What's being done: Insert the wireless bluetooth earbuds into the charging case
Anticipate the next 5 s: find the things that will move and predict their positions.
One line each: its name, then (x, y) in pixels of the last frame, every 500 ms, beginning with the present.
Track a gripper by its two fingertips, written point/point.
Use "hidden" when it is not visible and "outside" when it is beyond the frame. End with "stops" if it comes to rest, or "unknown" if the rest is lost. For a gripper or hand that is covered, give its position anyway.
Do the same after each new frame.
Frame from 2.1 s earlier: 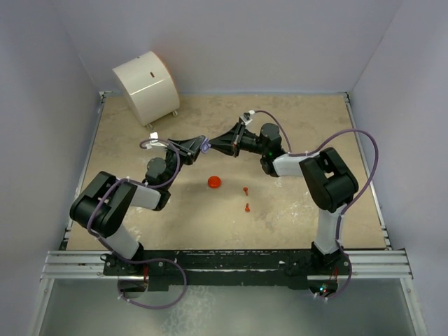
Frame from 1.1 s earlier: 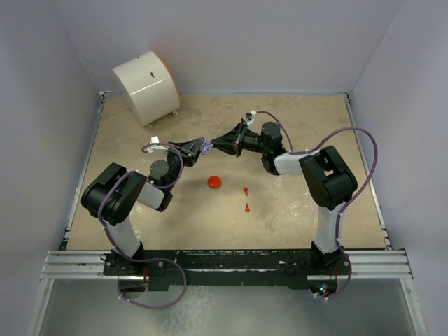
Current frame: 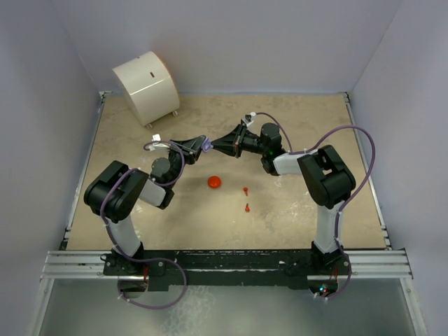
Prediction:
purple earbud: (210, 146) (211, 147) (211, 147) (211, 146) (211, 146) (212, 147) (212, 149) (212, 148) (210, 146) (204, 148) (201, 151)
robot's left gripper: (205, 139)/(204, 136) (205, 139)/(205, 136) (206, 139)/(206, 136) (205, 137)/(205, 135) (206, 137)/(206, 135) (206, 139)/(206, 137) (207, 141)/(207, 139) (206, 140)/(207, 138) (204, 138)/(205, 136) (194, 138)/(195, 135) (195, 148)/(195, 145)
robot's right gripper: (212, 144)/(212, 145) (212, 144)/(212, 146) (212, 144)/(212, 146) (212, 144)/(212, 146) (212, 144)/(212, 146) (213, 145)/(213, 147) (214, 146)/(214, 148) (214, 145)/(214, 148) (216, 140)/(218, 151) (224, 125)/(234, 131) (220, 146)/(242, 146)

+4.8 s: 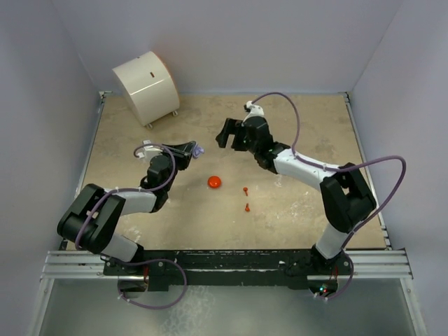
purple charging case: (198, 150) (202, 151) (205, 149) (208, 149) (208, 150) (210, 153) (210, 153) (210, 149) (214, 146) stops
purple earbud: (200, 151) (204, 151) (207, 149) hidden hidden hidden (211, 154) (212, 149) (216, 147) stops
robot's left gripper: (193, 145)/(194, 142) (197, 146)/(197, 143) (202, 144)/(202, 141) (209, 145)/(209, 142) (206, 145)/(207, 142) (208, 146)/(209, 143) (208, 149)/(209, 146) (207, 146)/(206, 142) (210, 140)/(209, 137) (214, 143)/(213, 140) (214, 144)/(213, 140)
robot's right gripper: (219, 137)/(239, 139) (219, 150)/(243, 149) (214, 161)/(237, 158) (212, 161)/(234, 158) (211, 161)/(234, 157) (216, 157)/(239, 154) (221, 155)/(243, 153) (226, 151)/(248, 148) (219, 153)/(241, 148) stops

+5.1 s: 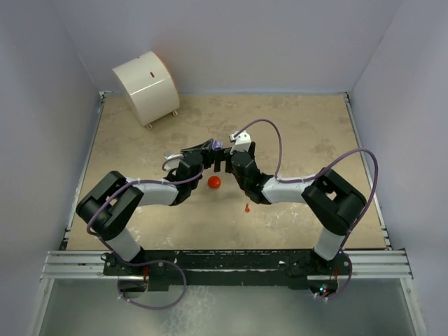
purple charging case: (217, 146) (215, 153) (204, 154) (204, 153) (205, 152) (205, 152) (205, 152) (205, 152) (205, 152) (205, 152) hidden
robot's left gripper: (214, 145)/(212, 141) (210, 153)/(209, 149) (195, 152)/(195, 149) (197, 151)/(199, 147) (187, 152)/(194, 139) (160, 152)/(167, 137) (153, 163)/(161, 147) (152, 166)/(161, 150) (152, 166)/(161, 151) stops
robot's right gripper: (216, 154)/(239, 150) (225, 152)/(248, 150) (224, 151)/(247, 149) (220, 164)/(242, 159) (215, 178)/(235, 171) (205, 189)/(223, 180) (195, 197)/(213, 187) (197, 196)/(216, 187) (191, 193)/(211, 184) (190, 191)/(210, 181) (197, 186)/(216, 175)

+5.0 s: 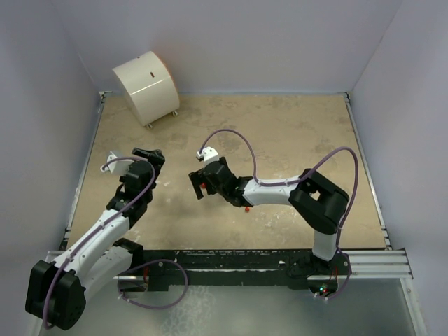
orange charging case: (206, 184) (207, 183) (205, 181) (207, 179) (215, 176) (219, 180) hidden hidden hidden hidden hidden
robot's left gripper: (149, 167)/(158, 151) (150, 167)/(159, 151) (150, 167)/(159, 151) (149, 168)/(158, 151) (150, 170)/(159, 153) (151, 170)/(160, 154) (151, 170)/(160, 154) (151, 170)/(160, 154) (151, 170)/(160, 154) (153, 169)/(161, 154) (163, 168)/(170, 155)
robot's right gripper: (196, 186)/(216, 175) (202, 184)/(219, 171) (198, 183)/(214, 170) (200, 175)/(217, 165) (207, 169)/(225, 161) (212, 169)/(231, 161) (209, 180)/(227, 170) (207, 187)/(225, 177) (210, 184)/(225, 178) (212, 183)/(223, 178) (209, 181)/(218, 174)

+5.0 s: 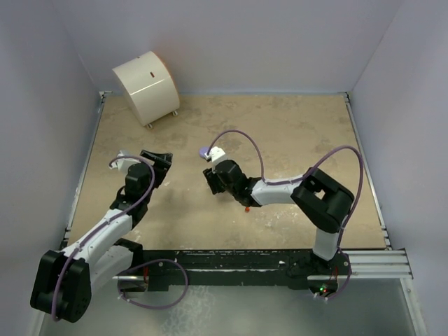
robot's left gripper: (162, 168)/(170, 154) (175, 167)/(180, 156) (183, 161)/(188, 153) (187, 159)/(192, 152) (190, 156)/(193, 152) stops
robot's right gripper: (209, 182)/(219, 175) (203, 175)/(212, 166) (196, 174)/(204, 165) (187, 170)/(195, 161) (188, 170)/(197, 162) (189, 169)/(197, 161) (188, 168)/(197, 160) (189, 167)/(198, 159) (188, 169)/(201, 157) (208, 163)/(228, 150) (207, 169)/(225, 156)

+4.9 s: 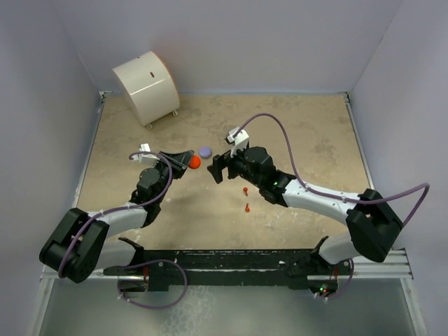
orange charging case: (194, 162) (194, 161) (194, 157) (197, 154) (203, 153) (210, 155) (211, 156) (213, 156) (217, 156) (218, 158) (218, 159)
robot's left gripper: (191, 153)/(192, 151) (192, 152)/(193, 150) (191, 149)/(192, 147) (192, 144)/(193, 142) (200, 145)/(200, 143) (207, 146)/(207, 144) (209, 147)/(209, 145) (210, 147)/(211, 145) (212, 150)/(214, 146) (215, 151)/(217, 149) (215, 151)/(216, 149)
robot's right gripper: (208, 167)/(227, 154) (197, 166)/(214, 152) (194, 166)/(209, 155) (211, 161)/(217, 157) (214, 160)/(217, 159) (213, 160)/(215, 159) (214, 159)/(214, 158) (215, 159)/(216, 159) (221, 158)/(221, 158) (222, 161)/(222, 161) (222, 163)/(222, 163)

